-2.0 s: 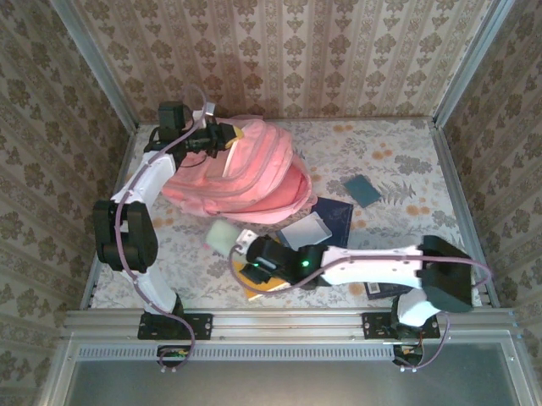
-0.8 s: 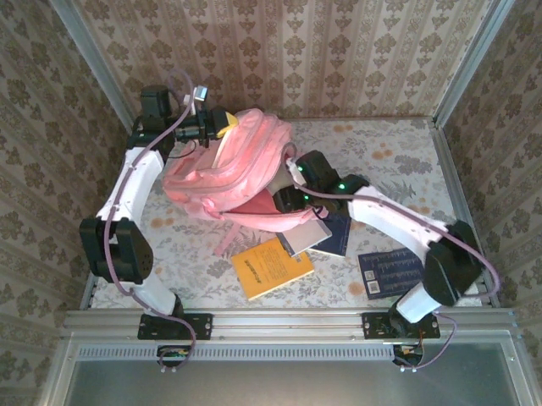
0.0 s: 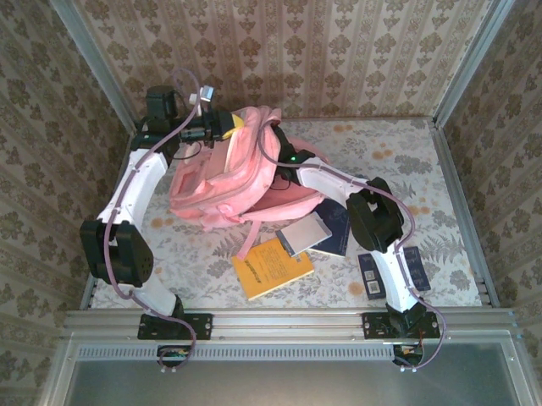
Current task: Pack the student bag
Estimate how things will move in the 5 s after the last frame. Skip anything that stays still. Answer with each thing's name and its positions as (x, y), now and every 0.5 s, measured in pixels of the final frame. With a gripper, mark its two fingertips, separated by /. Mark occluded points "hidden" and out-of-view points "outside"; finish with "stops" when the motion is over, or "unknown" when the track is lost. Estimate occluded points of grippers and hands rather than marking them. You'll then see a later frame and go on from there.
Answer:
pink backpack: (244, 173) (240, 176) (233, 174) (233, 181) stops
small teal wallet: hidden (362, 191) hidden (362, 191) (362, 191) (362, 191) (365, 190) (370, 187) (376, 193) (369, 199) (363, 206)
robot's left gripper: (243, 124)/(243, 124) (236, 127)/(236, 127) (228, 127)/(228, 127) (242, 148)/(242, 148) stops
robot's right gripper: (229, 169)/(251, 175) (253, 175)/(277, 180) (287, 166)/(310, 170) (330, 173)/(360, 178) (343, 185)/(372, 182) (343, 189)/(371, 186) (345, 188)/(372, 186) (356, 181)/(378, 188) (367, 183)/(377, 190) (364, 186)/(376, 195) (350, 193)/(358, 204)

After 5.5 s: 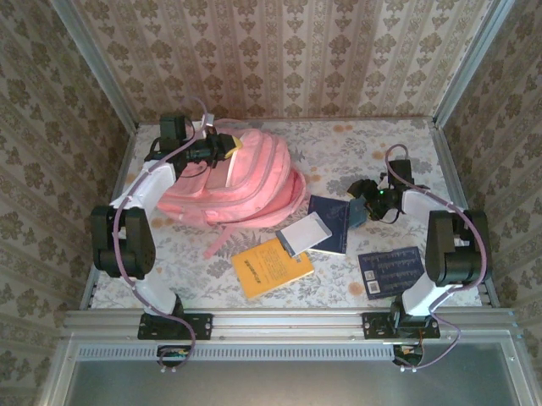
small teal wallet: (357, 212) (357, 213) (341, 201) (313, 182) hidden hidden hidden hidden hidden hidden hidden
robot's left gripper: (240, 145)/(241, 145) (241, 145)/(241, 145) (241, 138)/(241, 138) (238, 123)/(239, 123) (237, 122)/(237, 122) (237, 120)/(237, 120) (227, 117)/(227, 117) (220, 123)/(220, 123) (232, 145)/(232, 145) (232, 154)/(232, 154) (232, 154)/(232, 154)
robot's right gripper: (349, 194)/(360, 208) (355, 204)/(361, 210) (366, 200)/(368, 201) (316, 176)/(318, 177) (263, 167)/(264, 168) (210, 161)/(216, 169) (222, 168)/(238, 182) (266, 165)/(290, 173) (312, 195)/(335, 197) (312, 231)/(330, 229) (311, 236)/(320, 236)

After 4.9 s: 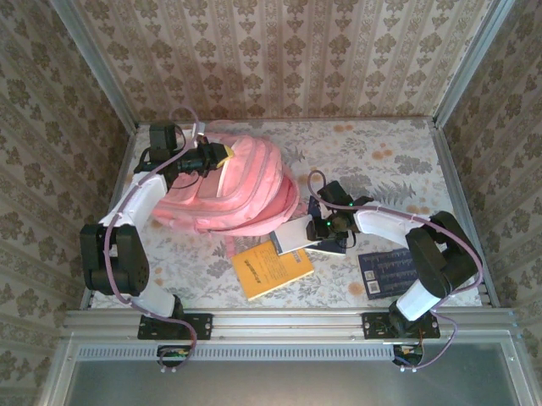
pink backpack: (229, 187) (229, 189) (229, 191) (229, 193) (228, 192) (226, 185) (226, 180) (232, 179) (237, 177) stops
white notepad with grey edges: (296, 234) (292, 234) (291, 234) (290, 233) (294, 230) (309, 220) (320, 208) (318, 189) (309, 177) (273, 165) hidden
robot's left gripper: (232, 154)/(232, 154) (237, 161)/(238, 161) (244, 173)/(244, 172) (245, 176)/(245, 176) (246, 176)/(246, 176) (236, 151)/(236, 151) (227, 136)/(227, 136) (229, 131)/(230, 130) (229, 125)/(229, 125) stops
robot's right gripper: (311, 236)/(321, 236) (308, 235)/(319, 238) (310, 233)/(321, 240) (304, 228)/(310, 235) (301, 223)/(303, 226) (316, 217)/(318, 219) (340, 203)/(342, 204) (329, 183)/(331, 184) (324, 172)/(326, 173) (283, 159)/(285, 161) (235, 167)/(240, 172)

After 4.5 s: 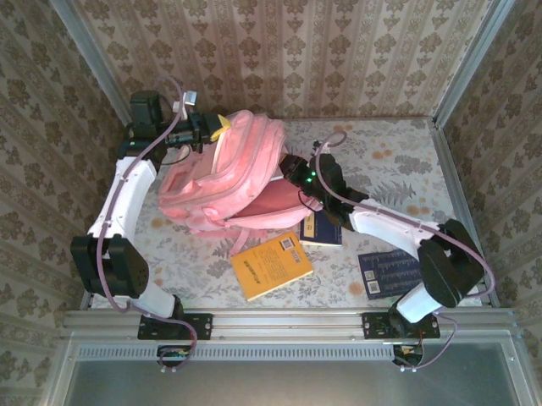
robot's left gripper: (230, 125)/(230, 125) (230, 121)/(230, 121) (229, 125)/(229, 125) (247, 140)/(247, 140) (247, 154)/(256, 150) (241, 233)/(252, 232) (231, 274)/(243, 269) (233, 276)/(244, 271) (234, 275)/(243, 272) (234, 276)/(243, 273) (232, 270)/(243, 267)
robot's right gripper: (283, 159)/(285, 161) (233, 167)/(239, 172) (229, 168)/(248, 178) (280, 178)/(303, 182) (301, 202)/(327, 201) (291, 248)/(312, 241) (293, 266)/(316, 261) (296, 262)/(318, 262) (294, 267)/(308, 270) (294, 262)/(302, 264) (300, 260)/(300, 260)

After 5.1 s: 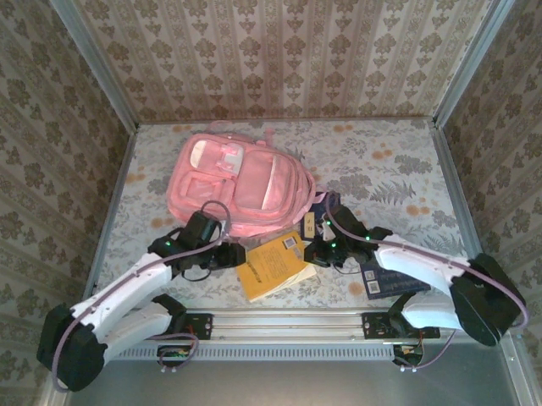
yellow book: (274, 266) (296, 247) (291, 241) (287, 229) (282, 216) (276, 207) (282, 209) (276, 203) (274, 199) (275, 194) (277, 187)
robot's left gripper: (232, 260)/(244, 258) (241, 237)/(254, 236) (268, 213)/(279, 215) (268, 204)/(278, 206) (275, 198)/(281, 203) (275, 192)/(275, 201) (282, 194)/(278, 204) (276, 190)/(275, 196) (274, 187)/(275, 191) (272, 184)/(275, 187) (276, 178)/(279, 180)
robot's right gripper: (303, 259)/(304, 259) (319, 244)/(320, 243) (309, 237)/(309, 237) (301, 227)/(301, 227) (302, 210)/(302, 210) (304, 201)/(304, 201) (305, 202)/(305, 202) (311, 194)/(311, 194) (316, 186)/(316, 186) (319, 175)/(338, 179) (287, 182)/(298, 185)

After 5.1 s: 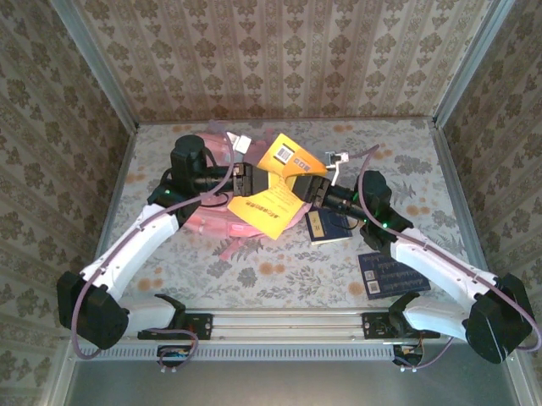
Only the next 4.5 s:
yellow book: (277, 186) (284, 190) (287, 197) (289, 203) (291, 203) (293, 204) (301, 204) (327, 206) (333, 204) (338, 203)
robot's left gripper: (277, 177)/(280, 180) (271, 178)/(280, 182) (265, 185)/(274, 186) (274, 191)/(275, 191) (276, 191)/(276, 192) (276, 191)/(277, 191) (275, 188)/(280, 188) (262, 178)/(277, 176) (267, 178)/(280, 176) (272, 184)/(280, 183)
robot's right gripper: (287, 180)/(294, 181) (296, 183)/(297, 183) (298, 190)/(299, 190) (300, 194)/(301, 194) (300, 192)/(304, 193) (300, 197)/(302, 198) (308, 203)/(310, 203) (334, 203)/(336, 204) (343, 199)/(345, 200) (346, 198)/(348, 199)

